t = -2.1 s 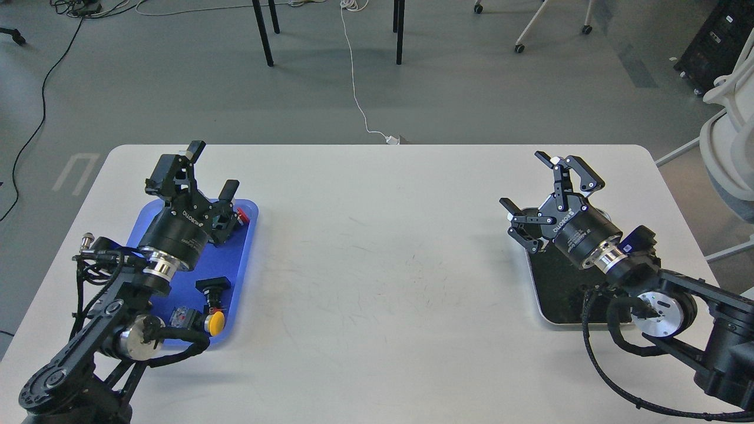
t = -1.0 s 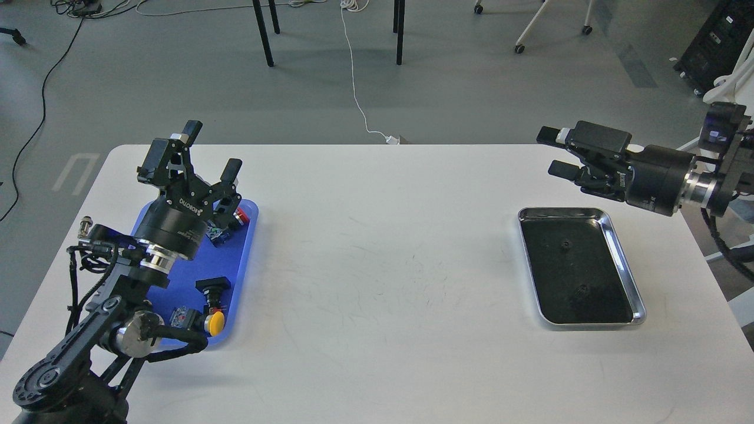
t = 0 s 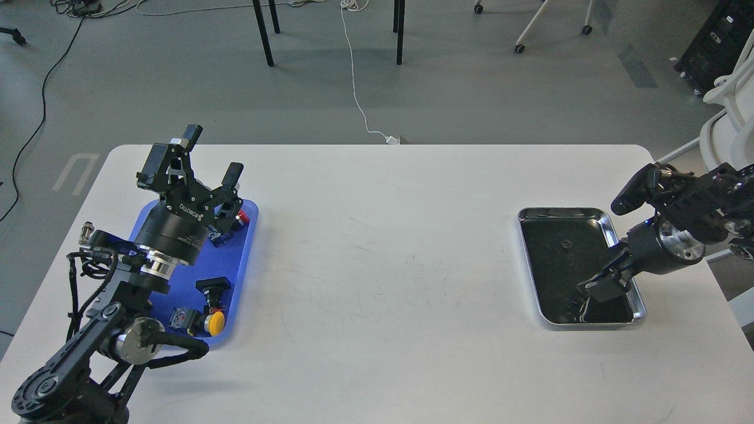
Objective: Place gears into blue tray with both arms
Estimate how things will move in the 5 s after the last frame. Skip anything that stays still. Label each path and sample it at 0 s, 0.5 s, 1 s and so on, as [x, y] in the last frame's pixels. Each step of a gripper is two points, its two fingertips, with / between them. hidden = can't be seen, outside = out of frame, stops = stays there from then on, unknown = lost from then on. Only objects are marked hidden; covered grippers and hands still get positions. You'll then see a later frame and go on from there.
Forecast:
small black gear: [582, 289] [582, 289] [582, 289] [582, 289] [580, 286] [539, 258] [446, 243] [409, 266] [389, 283] [394, 286] [394, 287]
robot's left gripper: [196, 129]/[237, 163] [194, 129]/[235, 164] [191, 131]/[232, 165] [193, 131]/[234, 165] [192, 130]/[234, 164] [191, 126]/[233, 161] [177, 130]/[221, 164] [169, 134]/[213, 167] [166, 138]/[209, 171] stops
robot's right gripper: [584, 289]/[605, 261] [579, 295]/[596, 272] [580, 296]/[593, 277] [579, 297]/[590, 283] [582, 295]/[586, 289] [553, 249]/[558, 243] [442, 244]/[446, 238] [389, 274]/[393, 268] [391, 285]/[394, 278] [394, 289]/[398, 279] [390, 301]/[406, 270]

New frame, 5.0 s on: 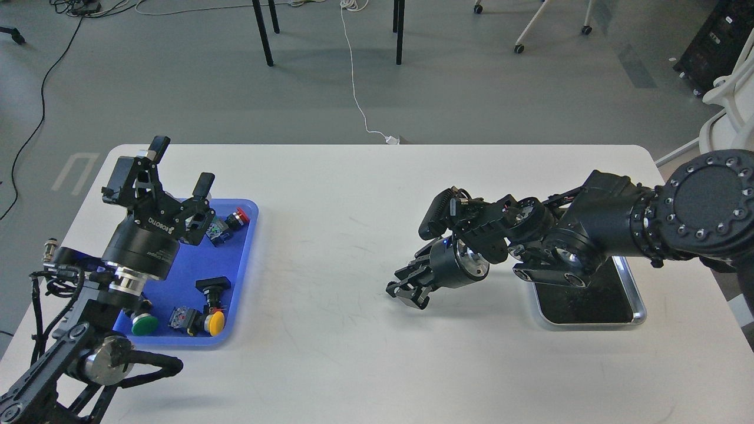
small black gear: [394, 287] [394, 287] [394, 287] [394, 287] [394, 287] [394, 287] [394, 287] [391, 281] [380, 247] [331, 227] [208, 242]
robot's left gripper: [164, 140]/[208, 174] [165, 141]/[208, 174] [185, 143]/[226, 178] [280, 158]/[292, 187] [412, 262]/[385, 235] [403, 293]/[384, 256] [413, 299]/[396, 268] [404, 294]/[400, 286] [404, 287]/[402, 283] [341, 227]/[338, 222] [205, 243]/[201, 239]
robot's right gripper: [391, 300]/[405, 272] [408, 226]/[435, 202] [490, 117]/[493, 151] [581, 129]/[546, 172] [600, 156]/[563, 197] [606, 158]/[569, 198] [607, 157]/[570, 197] [608, 157]/[570, 197] [607, 157]/[570, 197] [602, 157]/[565, 198] [597, 157]/[561, 198]

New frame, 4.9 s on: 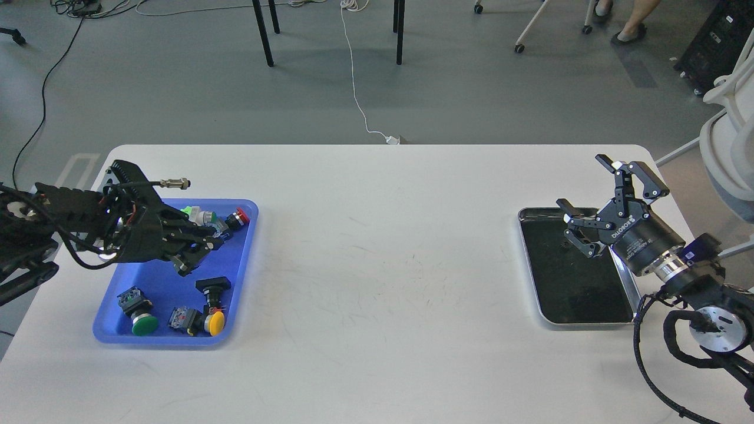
small black gear: [216, 239] [169, 259] [157, 266] [156, 271] [155, 273] [155, 273] hidden hidden [155, 273] stops
robot's left gripper: [220, 241]/[216, 237] [173, 264]/[169, 259] [163, 268]/[157, 261] [171, 275]/[146, 251] [214, 175]/[180, 158] [246, 93]/[253, 127] [206, 140]/[235, 179] stops
robot's right gripper: [598, 157]/[561, 198] [589, 157]/[552, 197] [593, 153]/[555, 193] [595, 152]/[557, 192] [595, 151]/[557, 192] [591, 155]/[555, 195] [568, 161]/[545, 204] [527, 192]/[553, 199] [562, 229]/[597, 213] [551, 240]/[580, 220] [559, 247]/[581, 232]

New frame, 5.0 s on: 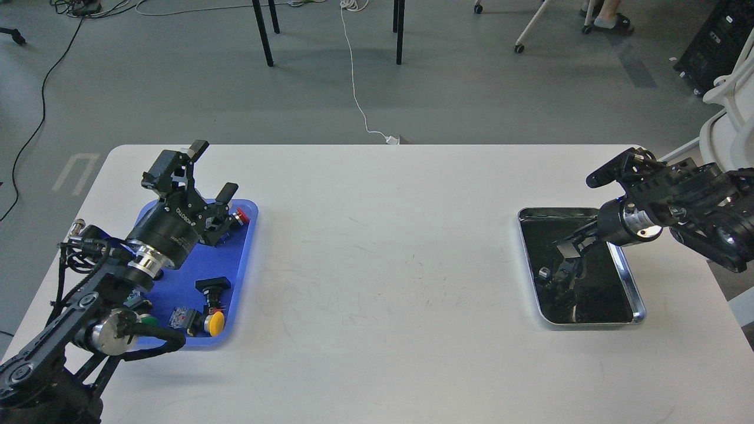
small black gear: [565, 245] [561, 246] [556, 248] [555, 243] [549, 229] [496, 194] [400, 230] [372, 277] [372, 284] stops
robot's left gripper: [203, 144]/[232, 183] [202, 145]/[232, 183] [201, 144]/[231, 183] [201, 144]/[230, 183] [200, 144]/[230, 182] [201, 143]/[231, 182] [197, 142]/[227, 181] [193, 147]/[224, 186] [192, 148]/[223, 186] [191, 147]/[221, 185] [180, 139]/[213, 177]
robot's right gripper: [559, 248]/[581, 232] [555, 250]/[576, 235] [553, 250]/[566, 240] [554, 249]/[562, 244] [545, 231]/[553, 225] [493, 196]/[501, 190] [398, 233]/[404, 226] [370, 279]/[376, 271] [365, 283]/[377, 268] [361, 250]/[389, 227] [451, 116]/[459, 150]

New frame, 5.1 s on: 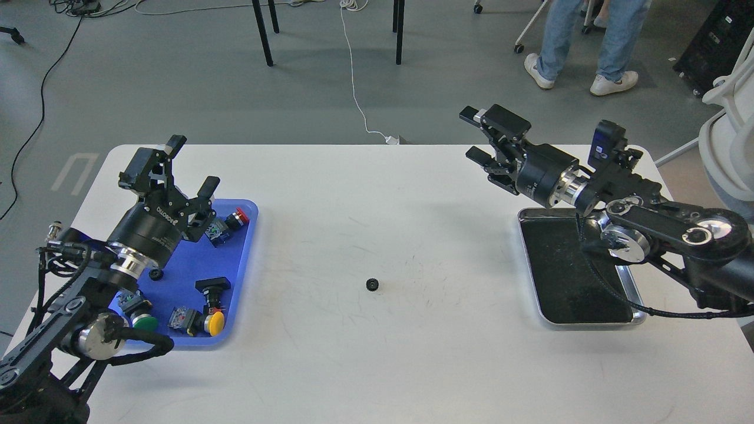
small black gear: [372, 284] [372, 284] [372, 284] [372, 284] [372, 284] [372, 284] [372, 284] [372, 284] [300, 261] [214, 234] [186, 240]
robot's left gripper: [180, 139]/[213, 177] [177, 126]/[213, 163] [366, 198]/[344, 196] [387, 279]/[368, 243] [382, 291]/[368, 263] [384, 293]/[371, 269] [379, 295]/[369, 277] [375, 288]/[372, 282] [339, 248]/[335, 240] [216, 232]/[210, 225] [186, 241]/[178, 235]
robot's right gripper: [469, 113]/[472, 150] [583, 140]/[545, 181] [594, 162]/[555, 201] stops

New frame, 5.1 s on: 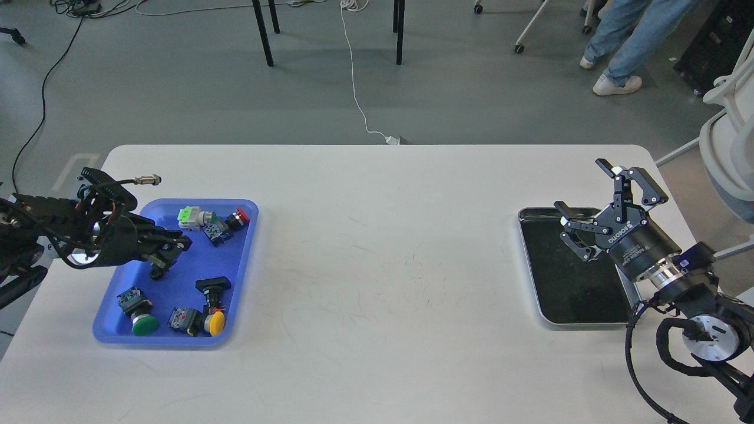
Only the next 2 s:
robot's left gripper: [186, 242]/[179, 236] [195, 253]/[181, 243] [208, 220]/[176, 197] [251, 120]/[244, 147] [212, 159]/[241, 195]

